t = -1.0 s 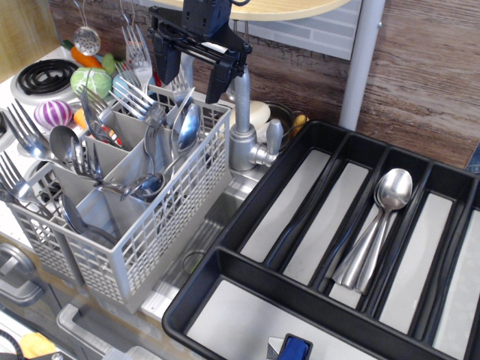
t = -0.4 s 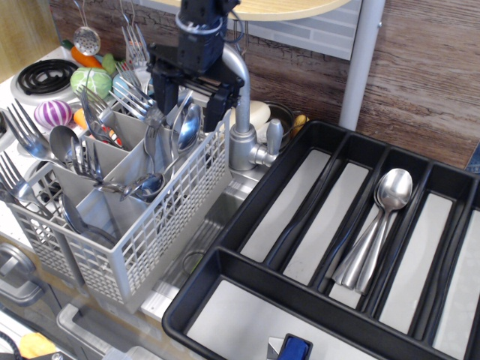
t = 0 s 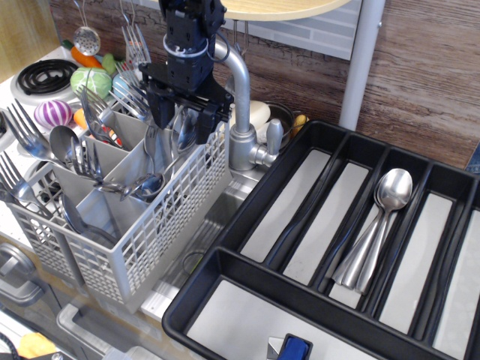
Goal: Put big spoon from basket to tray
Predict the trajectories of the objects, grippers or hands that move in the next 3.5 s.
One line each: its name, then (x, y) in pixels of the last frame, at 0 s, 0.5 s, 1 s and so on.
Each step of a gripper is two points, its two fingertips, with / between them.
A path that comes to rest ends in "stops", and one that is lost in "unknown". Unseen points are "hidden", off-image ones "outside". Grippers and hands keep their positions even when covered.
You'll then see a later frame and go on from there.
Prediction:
big silver spoon: (171, 160) (170, 140) (169, 120) (235, 108) (301, 96) (332, 116) (339, 158) (345, 191)
black robot gripper: (163, 127)/(201, 144) (174, 110)/(197, 120) (185, 94)/(193, 97) (246, 64)/(255, 65) (308, 34)/(318, 33) (335, 52)/(346, 50) (340, 102)/(351, 100) (344, 141)/(355, 139)

